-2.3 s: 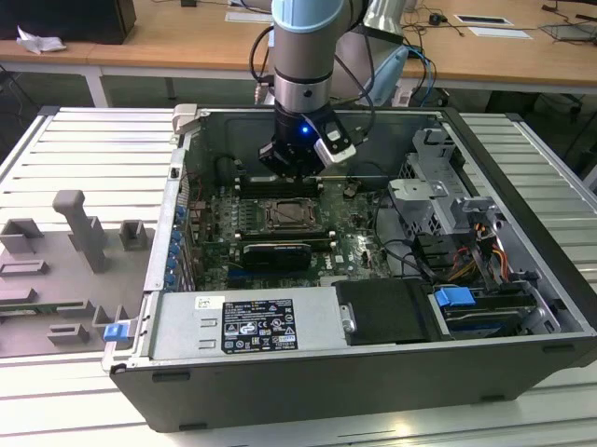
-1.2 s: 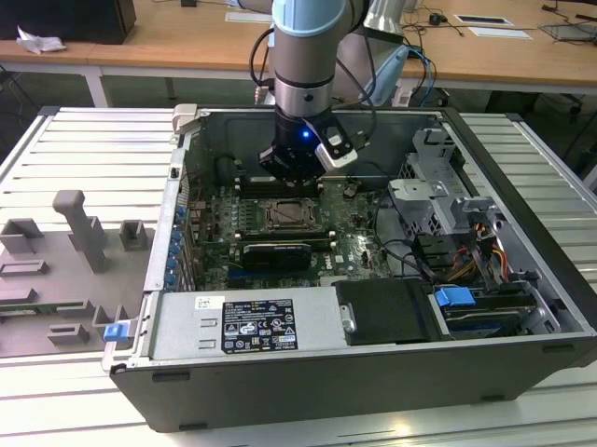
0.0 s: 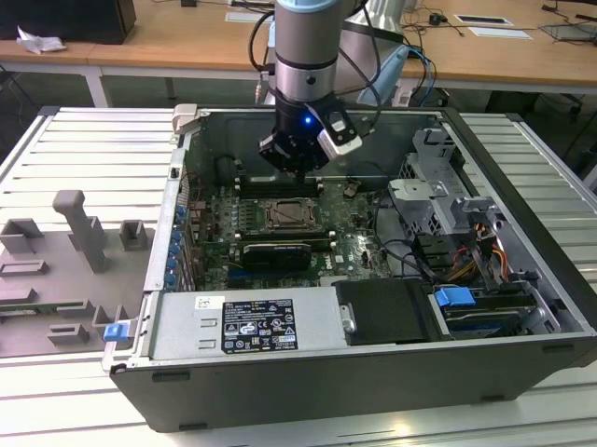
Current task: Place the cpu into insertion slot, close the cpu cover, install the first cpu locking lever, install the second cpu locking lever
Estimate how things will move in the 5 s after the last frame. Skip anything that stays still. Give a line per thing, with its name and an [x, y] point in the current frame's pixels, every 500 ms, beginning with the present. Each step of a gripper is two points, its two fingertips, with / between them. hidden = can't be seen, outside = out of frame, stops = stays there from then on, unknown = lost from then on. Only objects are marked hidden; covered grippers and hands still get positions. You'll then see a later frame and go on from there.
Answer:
thin metal CPU locking lever: [289, 217] [289, 217] [289, 217] [289, 218] [289, 219] [288, 220] [288, 222] [287, 224] [286, 226] stops
gripper: [299, 191]/[299, 191] [298, 201]/[298, 201] [299, 211]/[299, 211] [300, 219]/[300, 219] [293, 222]/[293, 222] [283, 223]/[283, 223] [279, 230]/[279, 230] [273, 228]/[273, 228] [270, 230]/[269, 230] stops

